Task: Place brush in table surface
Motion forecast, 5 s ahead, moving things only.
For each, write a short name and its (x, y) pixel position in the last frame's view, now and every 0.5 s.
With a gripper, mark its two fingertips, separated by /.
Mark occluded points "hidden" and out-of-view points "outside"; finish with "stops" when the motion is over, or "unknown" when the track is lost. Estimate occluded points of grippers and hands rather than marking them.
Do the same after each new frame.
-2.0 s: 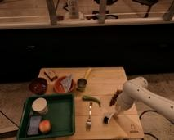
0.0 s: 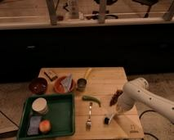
robot's right gripper: (121, 115)/(116, 110) (122, 116)/(116, 109) (125, 119)/(114, 106) (128, 121)/(113, 105) stops

